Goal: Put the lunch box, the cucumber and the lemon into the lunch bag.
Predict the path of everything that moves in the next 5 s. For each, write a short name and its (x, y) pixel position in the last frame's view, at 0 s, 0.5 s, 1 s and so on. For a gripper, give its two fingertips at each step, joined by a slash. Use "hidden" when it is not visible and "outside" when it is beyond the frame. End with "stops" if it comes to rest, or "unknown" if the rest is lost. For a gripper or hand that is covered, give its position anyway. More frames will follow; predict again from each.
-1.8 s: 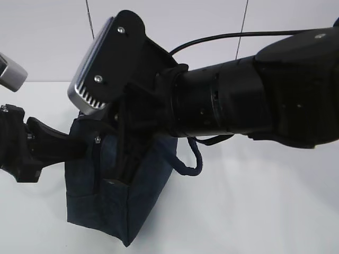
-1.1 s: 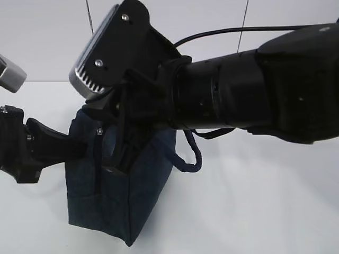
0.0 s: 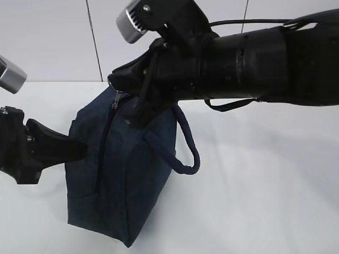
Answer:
dark blue lunch bag: (120, 161) (120, 161) (120, 161) (121, 163) (119, 166) (118, 166) (115, 167) (110, 165) (106, 165) stops
robot's left gripper: (84, 151)/(84, 151) (82, 153)/(82, 153) (82, 154)/(82, 154) (83, 157)/(83, 157) (82, 166)/(82, 166) (81, 168)/(81, 168) (77, 169)/(77, 169) (56, 164)/(56, 164) (54, 166)/(55, 166) stops
robot's right gripper: (119, 77)/(119, 77) (117, 93)/(118, 93) (126, 94)/(126, 94) (145, 88)/(145, 88) (146, 77)/(146, 76) (149, 74)/(149, 73) (153, 71)/(153, 71) (149, 80)/(150, 80) (154, 70)/(155, 70) (156, 71)/(157, 71) (159, 79)/(160, 79)

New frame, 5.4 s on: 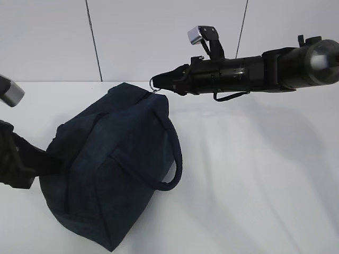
dark blue lunch bag: (109, 164) (111, 160) (109, 159) (109, 159) (109, 159) (109, 159) (109, 159) (108, 160) (107, 157) (105, 150) (103, 145)
robot's left gripper: (57, 166)/(57, 166) (66, 128)/(78, 134) (59, 77)/(76, 83) (88, 44)/(103, 47) (97, 56)/(109, 59) (116, 66)/(127, 69) (126, 78)/(137, 80) (133, 86)/(137, 87) (136, 86)/(137, 86) (133, 77)/(133, 77) (129, 71)/(129, 71)
robot's right gripper: (159, 80)/(159, 80) (155, 78)/(155, 78) (154, 78)/(154, 78) (154, 79)/(154, 79) (154, 80)/(154, 80) (154, 80)/(154, 80) (154, 79)/(154, 79) (154, 79)/(154, 79) (154, 79)/(154, 79) (154, 73)/(154, 73) (158, 66)/(159, 66)

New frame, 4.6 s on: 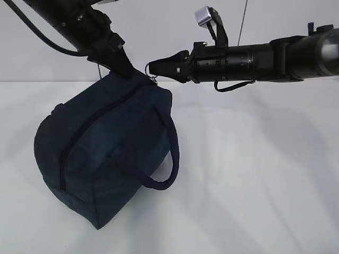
dark blue lunch bag: (103, 147) (103, 144) (108, 133) (110, 120) (108, 122) (109, 127) (105, 136) (104, 140) stops
robot's left gripper: (132, 74)/(132, 74) (130, 72)/(131, 72) (135, 68)/(135, 68) (136, 52)/(137, 52) (135, 53)/(136, 53) (138, 61)/(139, 61) (138, 76)/(138, 76) (133, 72)/(140, 73) (114, 64)/(133, 68) (63, 16)/(85, 21) outside
robot's right gripper: (154, 68)/(154, 68) (160, 66)/(160, 66) (162, 66)/(162, 66) (163, 65)/(163, 65) (157, 60)/(166, 59) (156, 27)/(169, 24) (172, 39)/(185, 29) (225, 75)/(238, 63) (233, 79)/(249, 71) (259, 83)/(281, 77) (331, 98)/outside

